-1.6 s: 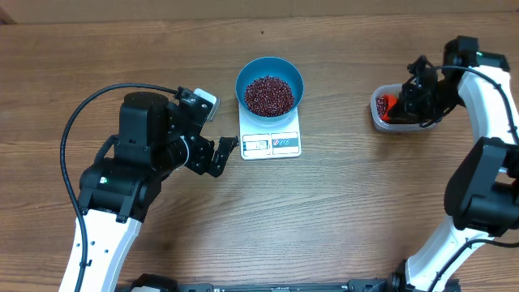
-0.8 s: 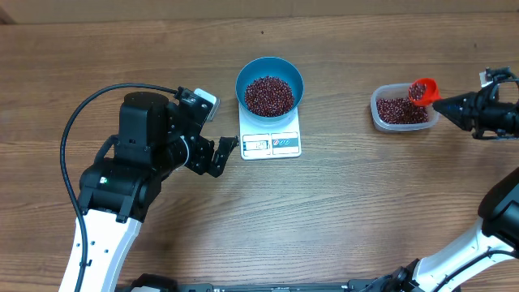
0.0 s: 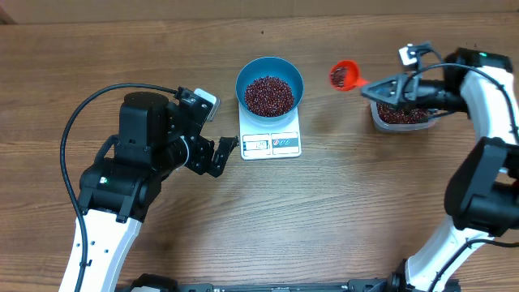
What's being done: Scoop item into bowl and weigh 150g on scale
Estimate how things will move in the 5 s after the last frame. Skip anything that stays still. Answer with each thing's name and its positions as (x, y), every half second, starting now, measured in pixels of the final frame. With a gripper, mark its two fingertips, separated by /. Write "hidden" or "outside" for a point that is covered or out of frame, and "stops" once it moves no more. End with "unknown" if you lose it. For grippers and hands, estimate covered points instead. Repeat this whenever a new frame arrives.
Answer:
orange scoop: (348, 77) (320, 64) (293, 51) (303, 42) (322, 35) (346, 31) (384, 41) (414, 54) (414, 75) (414, 96) (413, 97)
robot's right gripper: (362, 92)/(362, 92) (310, 82)/(310, 82) (294, 68)/(294, 68) (294, 63)/(294, 63) (291, 64)/(291, 64) (367, 43)/(367, 43) (415, 40)/(415, 40) (418, 68)/(418, 68) (409, 94)/(409, 94) (418, 102)/(418, 102) (416, 103)/(416, 103)

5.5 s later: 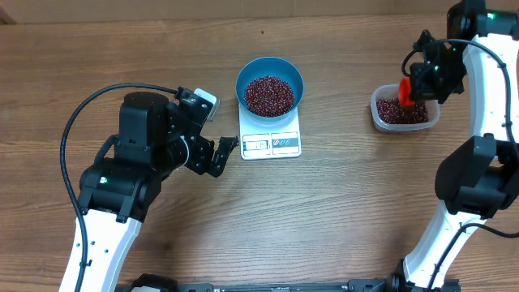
orange scoop: (408, 91) (401, 103) (410, 103) (401, 103) (391, 105) (393, 105) (397, 95) (401, 86) (335, 76) (299, 65) (284, 56)
robot's right gripper: (412, 99)/(412, 99) (404, 110)/(404, 110) (417, 110)/(417, 110) (404, 109)/(404, 109) (391, 123)/(391, 123) (395, 118)/(395, 118) (429, 123)/(429, 123) (404, 104)/(404, 104) (344, 90)/(344, 90) (297, 90)/(297, 90) (291, 76)/(291, 76)

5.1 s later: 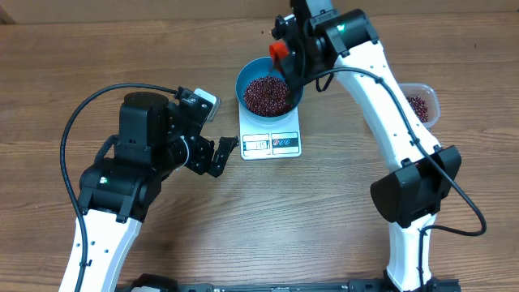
orange scoop: (281, 54) (280, 53) (277, 56) (275, 59) (272, 64) (269, 64) (268, 66) (269, 70) (271, 77) (268, 86) (262, 95)
robot's right gripper: (290, 76)/(290, 76) (291, 76)/(291, 76) (291, 76)/(291, 76) (291, 76)/(291, 76) (286, 81)/(286, 81) (286, 85)/(286, 85) (283, 85)/(283, 85) (283, 87)/(283, 87) (286, 95)/(286, 95) (281, 107)/(281, 107) (275, 111)/(275, 111)

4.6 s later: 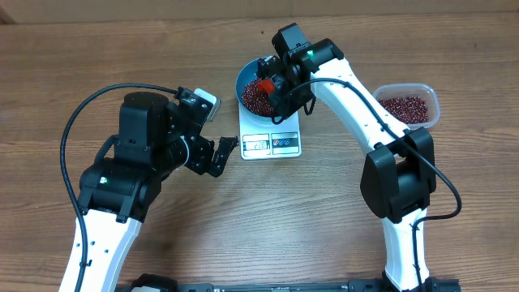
orange scoop: (268, 88) (261, 97) (275, 80) (290, 66) (304, 53) (375, 37) (428, 61) (418, 73) (394, 57) (369, 41) (332, 47)
robot's right gripper: (280, 108)/(280, 108) (274, 112)/(274, 112) (298, 88)/(298, 88) (297, 86)/(297, 86) (314, 75)/(314, 75) (369, 53)/(369, 53) (442, 89)/(442, 89) (428, 105)/(428, 105) (418, 101)/(418, 101) (386, 69)/(386, 69) (304, 69)/(304, 69)

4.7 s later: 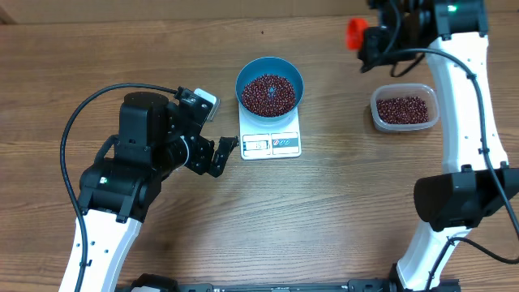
orange scoop: (359, 35) (313, 55) (268, 75) (267, 78) (267, 80) (265, 83) (262, 86) (267, 84) (277, 80) (277, 70) (307, 53)
robot's right gripper: (355, 54)/(355, 54) (292, 78)/(292, 78) (279, 88)/(279, 88) (277, 95)/(277, 95) (278, 94)/(278, 94) (278, 96)/(278, 96) (276, 99)/(276, 99) (273, 102)/(273, 102) (288, 93)/(288, 93) (289, 84)/(289, 84) (322, 68)/(322, 68)

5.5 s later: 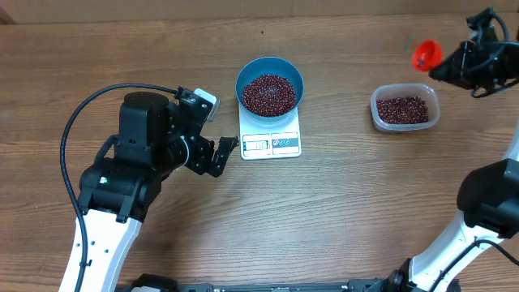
orange scoop: (428, 58) (431, 86) hidden hidden (425, 89) (425, 89) (424, 89) (424, 87) (423, 86) (423, 87) (417, 94)
robot's right gripper: (432, 75)/(432, 75) (434, 98)/(434, 98) (427, 98)/(427, 98) (427, 101)/(427, 101) (427, 101)/(427, 101) (427, 101)/(427, 101) (425, 100)/(425, 100) (421, 99)/(421, 99) (422, 93)/(422, 93) (420, 94)/(420, 94) (411, 102)/(411, 102)

